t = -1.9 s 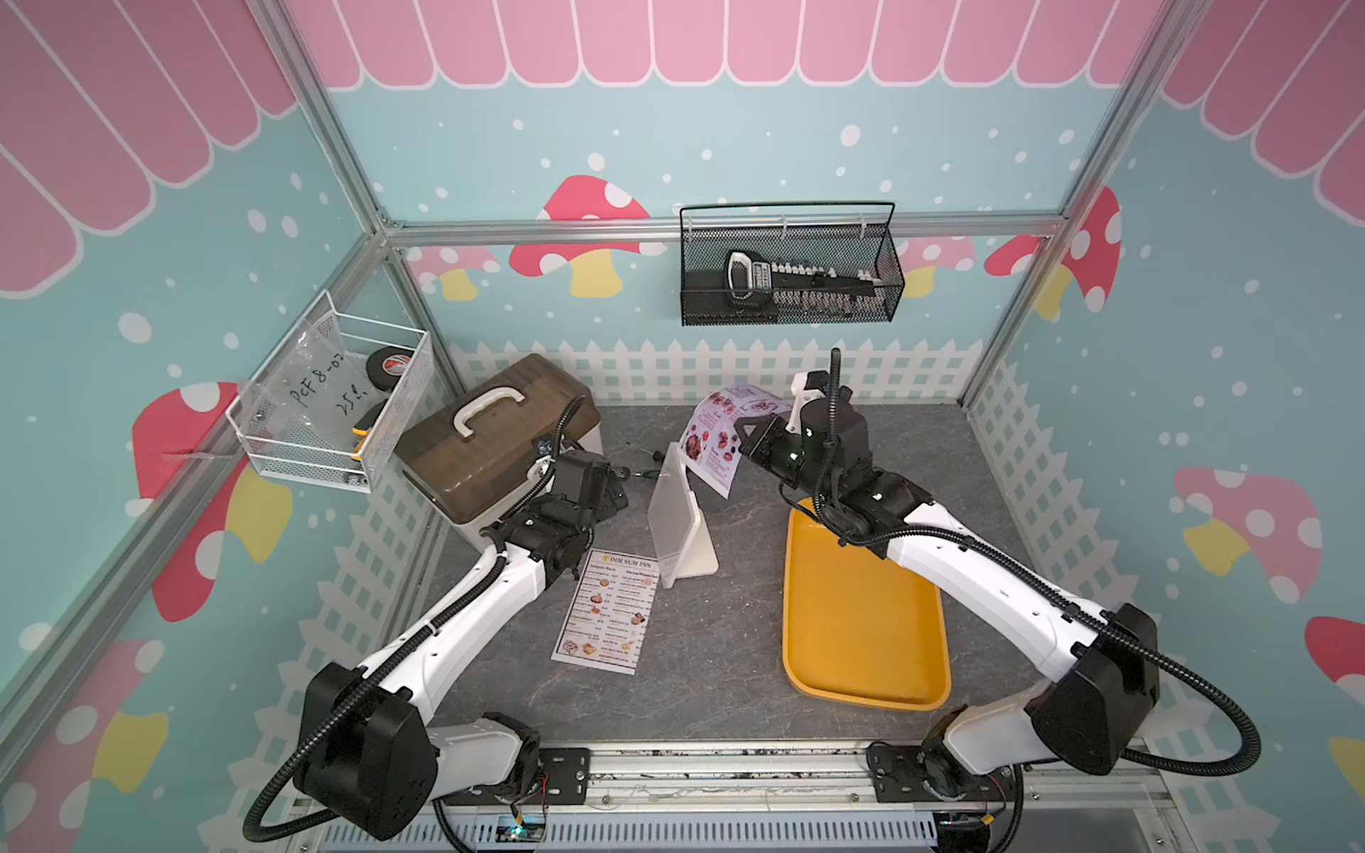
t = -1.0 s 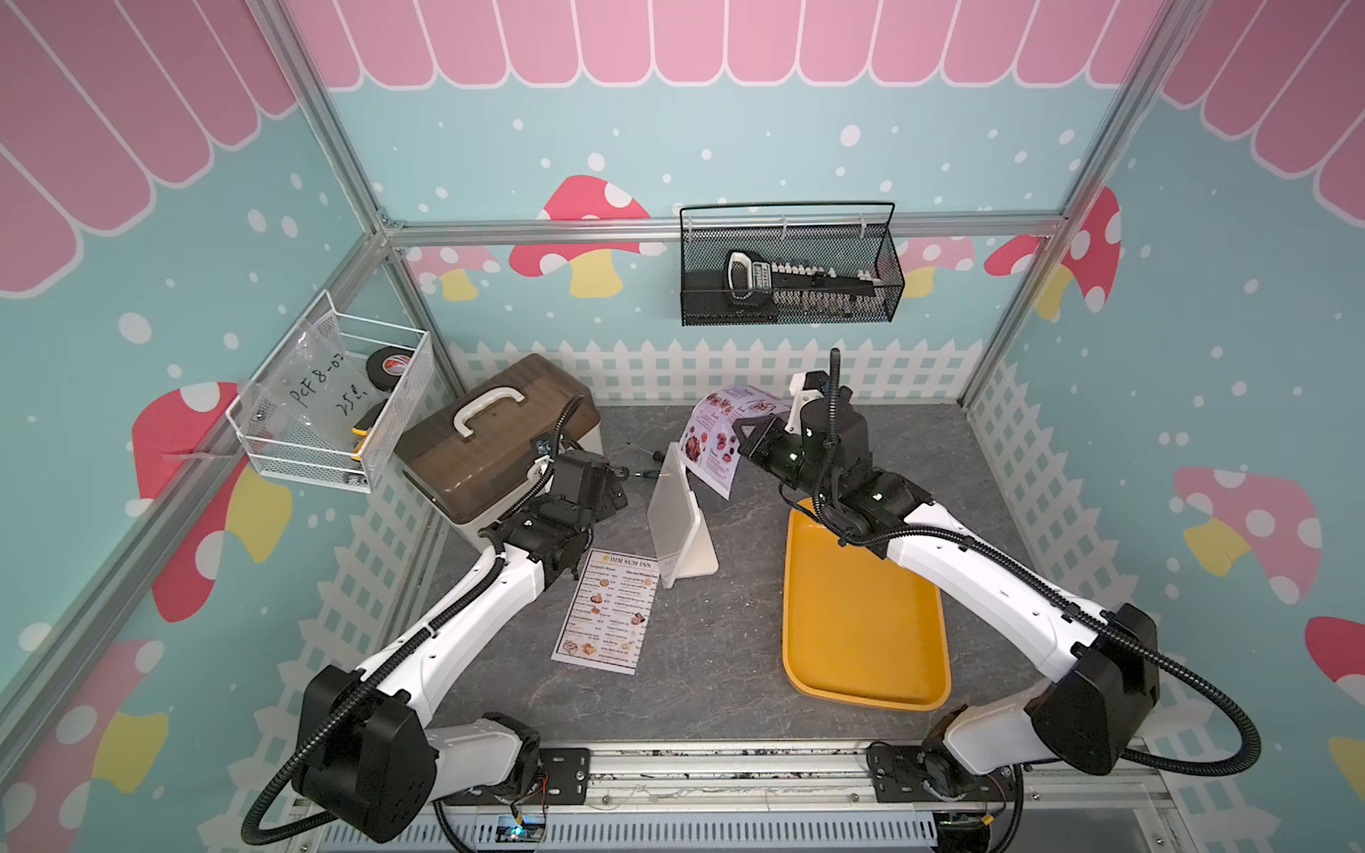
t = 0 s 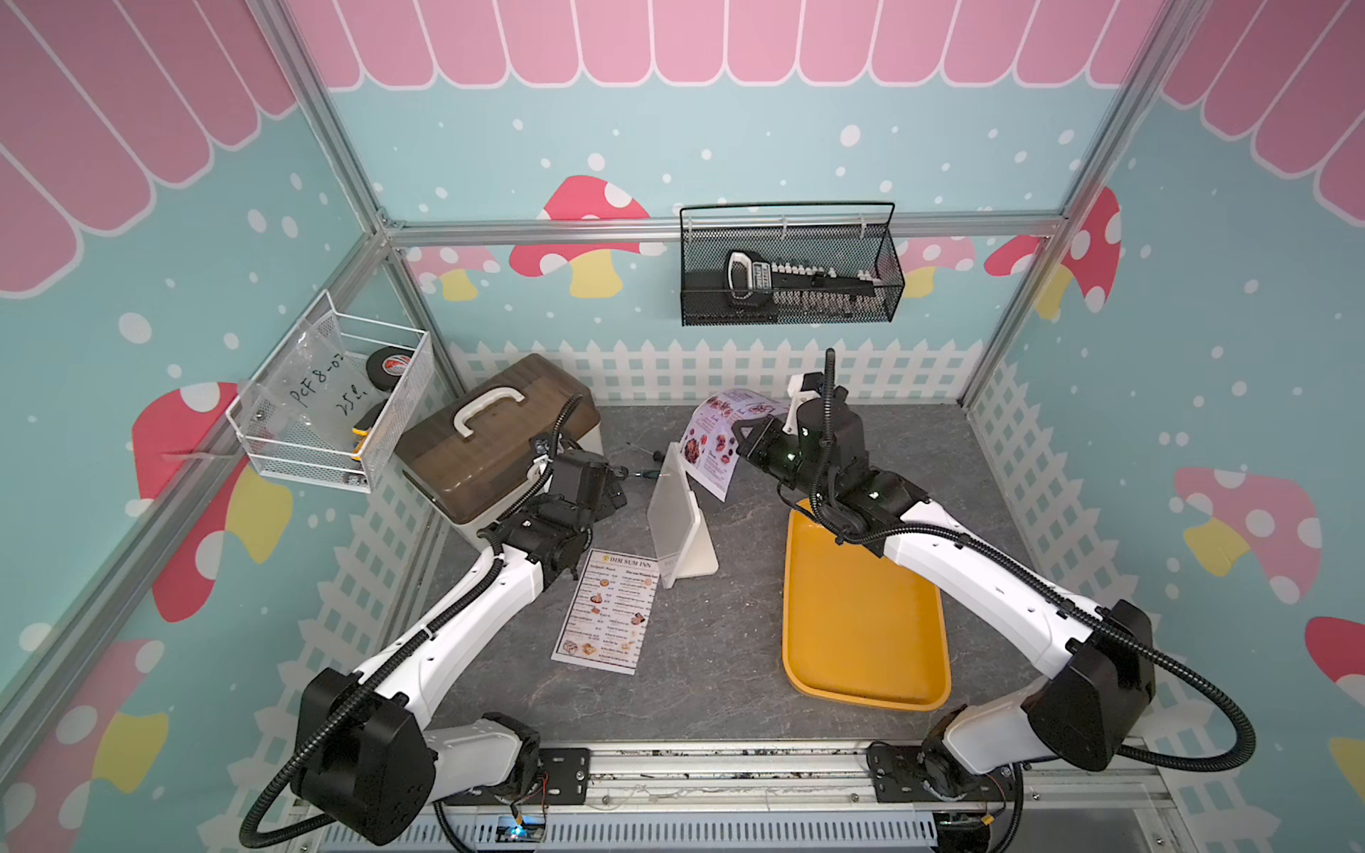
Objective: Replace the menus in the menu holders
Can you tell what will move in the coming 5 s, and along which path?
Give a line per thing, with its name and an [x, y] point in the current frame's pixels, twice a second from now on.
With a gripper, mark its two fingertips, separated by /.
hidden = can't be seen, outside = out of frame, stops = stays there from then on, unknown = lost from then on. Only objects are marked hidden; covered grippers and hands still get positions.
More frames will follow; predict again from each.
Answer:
pink menu sheet: [727, 437] [714, 433] [707, 431] [702, 429] [701, 424] [700, 424] [697, 432] [695, 440] [694, 444] [691, 446] [689, 455]
robot's right gripper: [735, 425]/[736, 426] [718, 424]/[719, 424] [704, 426]/[705, 427] [698, 426]/[699, 427] [695, 427]/[697, 427] [695, 422]/[696, 423] [695, 427]/[697, 428] [698, 433]/[699, 433] [698, 435]/[700, 436] [696, 438]/[697, 439] [702, 458]/[704, 459]

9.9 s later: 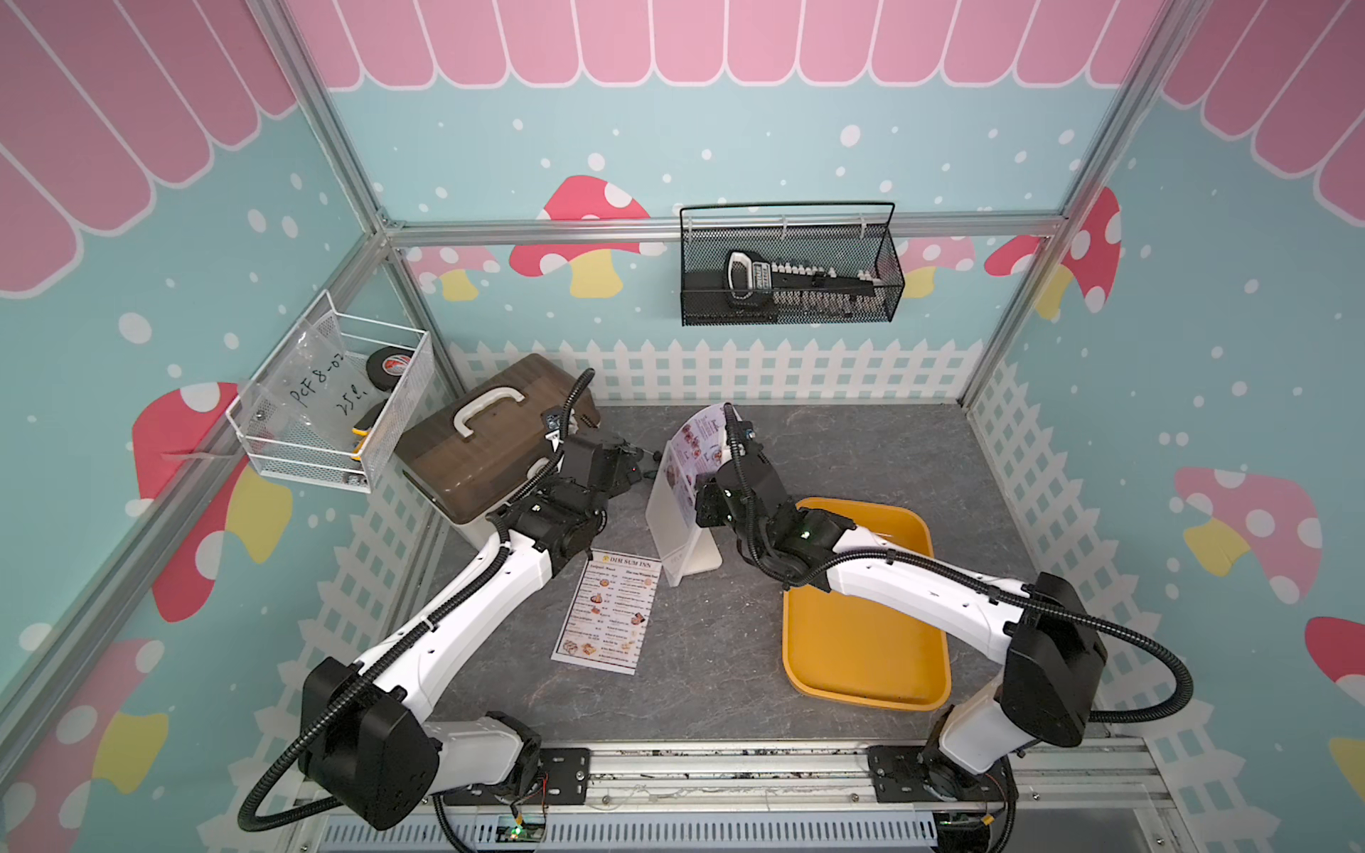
pink menu sheet: [693, 463] [695, 465] [693, 469] [687, 479] [681, 489] [679, 492] [677, 498] [676, 501] stops

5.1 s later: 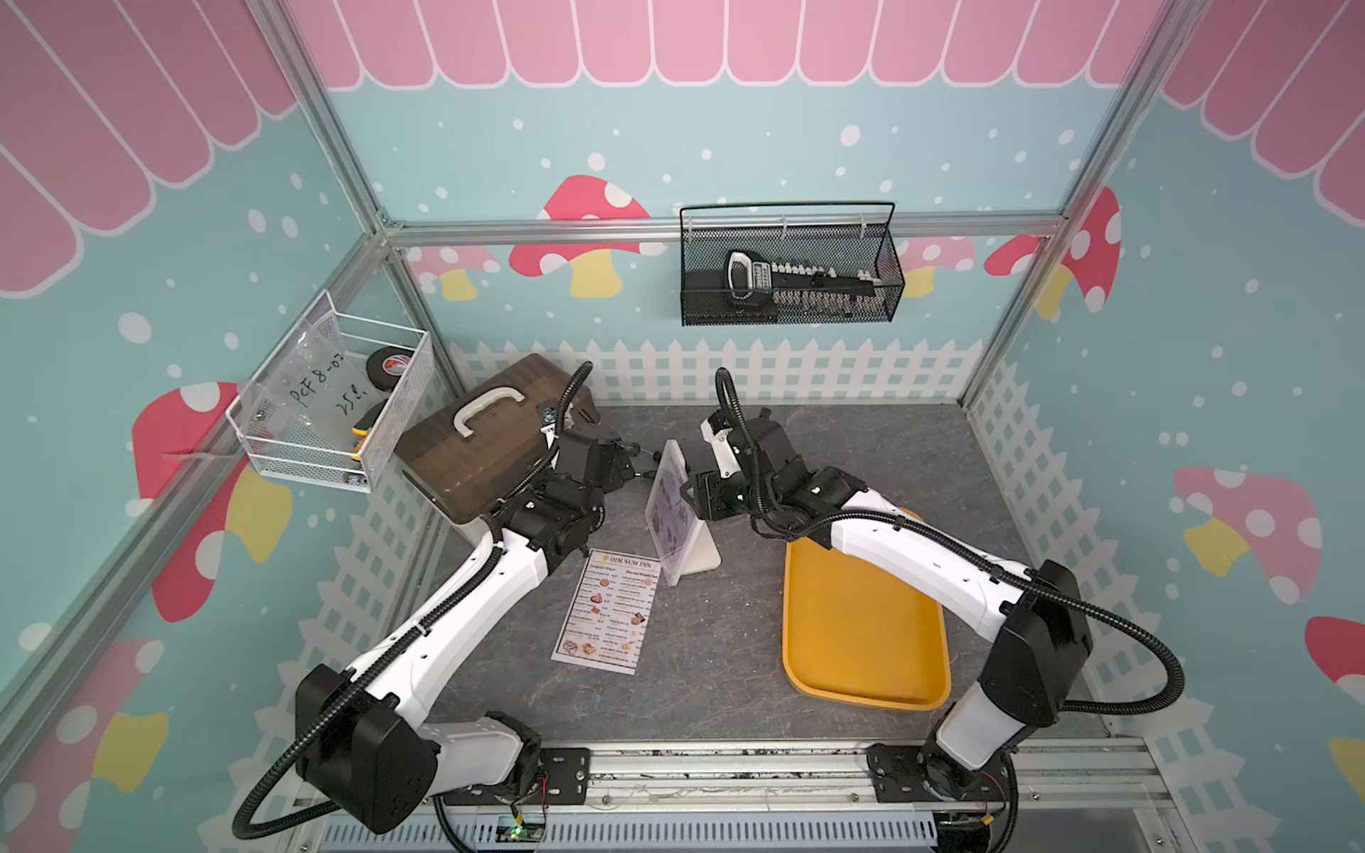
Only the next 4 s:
pink menu sheet: [672, 510] [672, 510] [678, 514] [704, 508] [715, 502] stops
clear menu holder with white base: [678, 518] [678, 518] [682, 518] [704, 510] [715, 504] stops
robot's left gripper: [556, 464]/[611, 444] [534, 462]/[590, 441] [530, 454]/[587, 434] [530, 454]/[587, 434] [528, 454]/[586, 434] [522, 454]/[581, 434] [499, 532]/[554, 520] [518, 527]/[570, 520] [513, 511]/[565, 501]
robot's right gripper: [682, 490]/[709, 484] [682, 513]/[707, 505] [707, 509]/[731, 497] [734, 496]/[760, 481] [743, 483]/[769, 467] [748, 469]/[796, 442] [895, 540]/[953, 539] [894, 525]/[951, 530] [883, 517]/[936, 518]

